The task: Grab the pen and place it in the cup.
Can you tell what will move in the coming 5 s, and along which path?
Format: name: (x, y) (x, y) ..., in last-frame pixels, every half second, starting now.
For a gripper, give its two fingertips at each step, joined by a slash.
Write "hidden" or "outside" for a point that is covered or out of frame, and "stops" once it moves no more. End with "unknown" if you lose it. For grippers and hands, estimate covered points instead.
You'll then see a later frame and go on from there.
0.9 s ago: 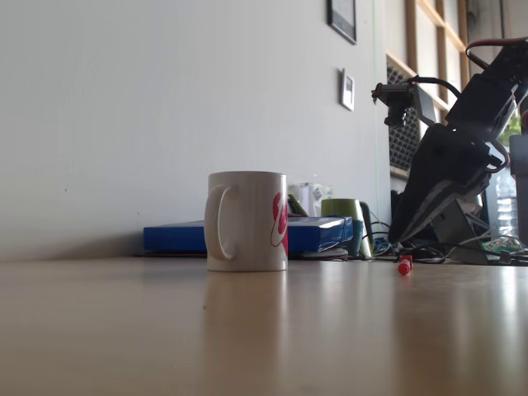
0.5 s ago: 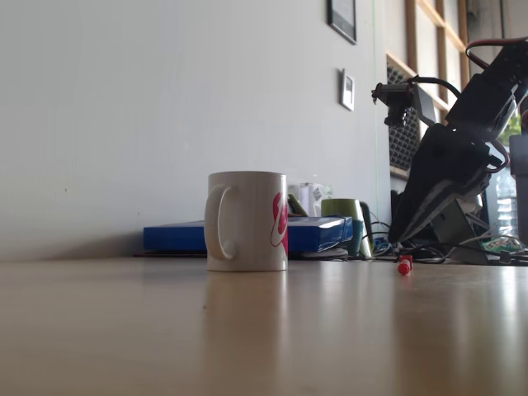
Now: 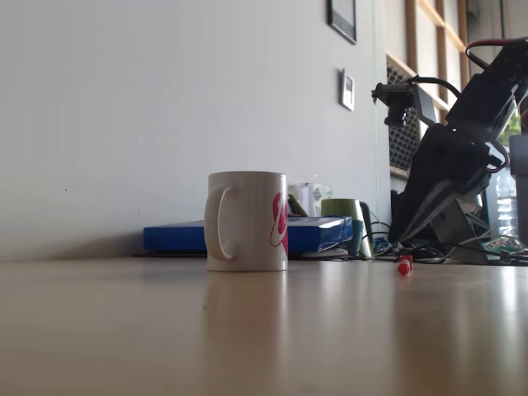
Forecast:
gripper: (368, 230)/(368, 230) (368, 230)/(368, 230) (368, 230)/(368, 230) (368, 230)/(368, 230) (365, 233)/(382, 237) (346, 202)/(387, 217) (332, 208)/(399, 231) (340, 215)/(440, 242) (343, 239)/(450, 258) (341, 266)/(447, 278) (339, 283)/(407, 289)

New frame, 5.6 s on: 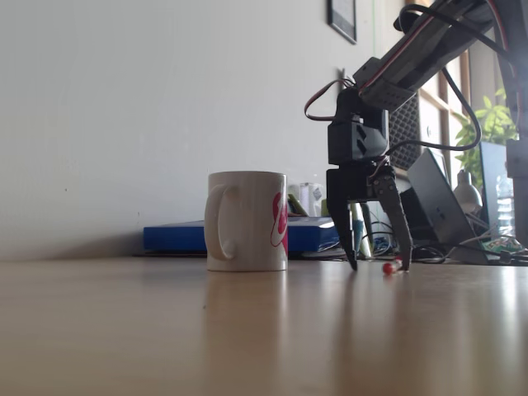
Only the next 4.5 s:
red and white marker pen: (393, 266) (364, 264) (365, 257) (326, 173) (268, 100) (244, 75) (250, 113) (249, 151) (247, 190) (247, 213)
gripper: (342, 287)/(385, 290) (345, 285)/(351, 286) (340, 269)/(346, 270) (304, 179)/(309, 180) (254, 100)/(258, 102) (237, 84)/(241, 86) (243, 116)/(247, 118) (240, 115)/(244, 118) (239, 103)/(246, 107) (239, 103)/(265, 119)

